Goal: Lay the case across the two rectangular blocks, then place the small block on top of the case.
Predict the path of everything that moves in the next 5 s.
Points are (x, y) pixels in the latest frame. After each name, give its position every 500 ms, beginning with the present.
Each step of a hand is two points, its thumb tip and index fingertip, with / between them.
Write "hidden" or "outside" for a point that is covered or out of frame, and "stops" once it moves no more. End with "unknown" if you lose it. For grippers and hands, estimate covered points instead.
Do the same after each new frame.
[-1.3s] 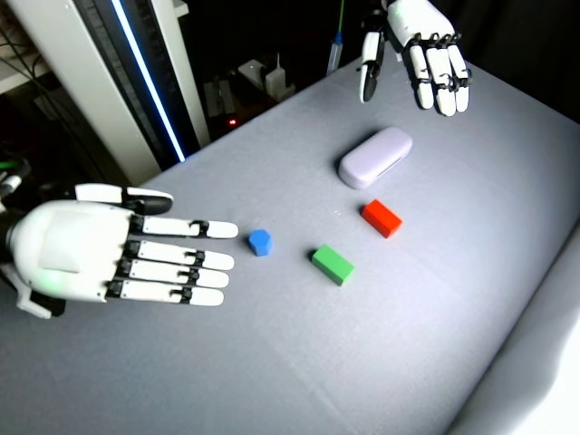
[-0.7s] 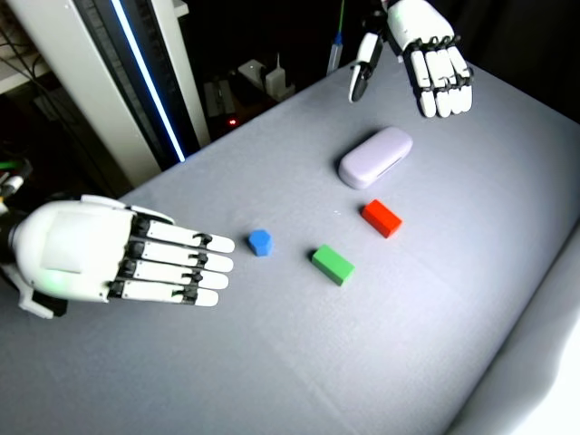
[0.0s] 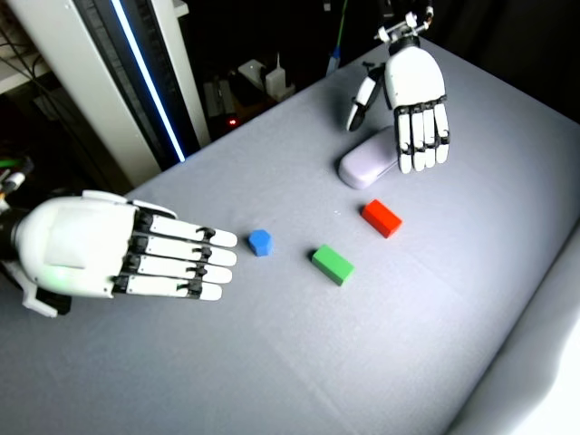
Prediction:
lavender glasses case: (375, 158) (375, 166) (374, 174) (371, 188) (361, 219) (358, 228) (356, 230) (359, 232) stops
left robot hand: (177, 218)/(236, 240) (176, 220)/(236, 241) (176, 221)/(236, 241) (176, 222)/(236, 242) (179, 221)/(239, 241) (180, 222)/(240, 241) (180, 222)/(240, 241) (180, 222)/(240, 241) (186, 223)/(245, 238) (202, 225)/(256, 230) (219, 228)/(269, 224)
right robot hand: (350, 130)/(406, 171) (356, 142)/(407, 182) (362, 155)/(408, 192) (365, 171)/(406, 208) (355, 199)/(394, 241) (351, 207)/(387, 251) (350, 208)/(386, 254) (350, 206)/(387, 254) (350, 188)/(395, 229) (350, 144)/(410, 168) (351, 107)/(424, 113)

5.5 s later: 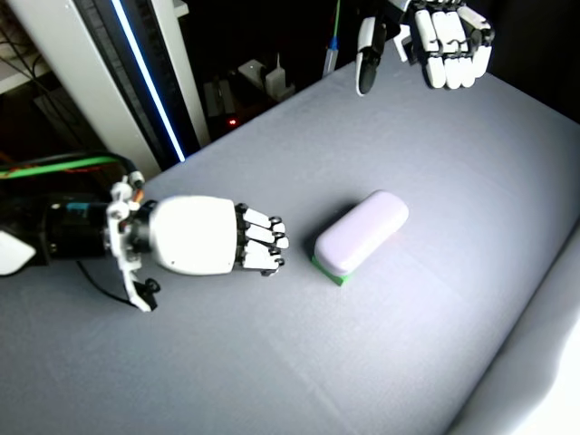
left robot hand: (243, 236)/(283, 229) (246, 238)/(276, 234) (248, 239)/(272, 238) (253, 234)/(276, 233) (289, 223)/(317, 219) (326, 219)/(354, 215) (341, 228)/(367, 224) (343, 236)/(368, 231) (342, 236)/(368, 231) (338, 235)/(369, 228) (315, 224)/(356, 207)
right robot hand: (361, 94)/(438, 87) (362, 96)/(436, 90) (363, 98)/(436, 92) (360, 100)/(432, 96) (358, 100)/(429, 100) (359, 103)/(429, 104) (357, 105)/(426, 108) (357, 107)/(426, 112) (353, 106)/(423, 112) (353, 106)/(425, 112) (356, 101)/(430, 104)

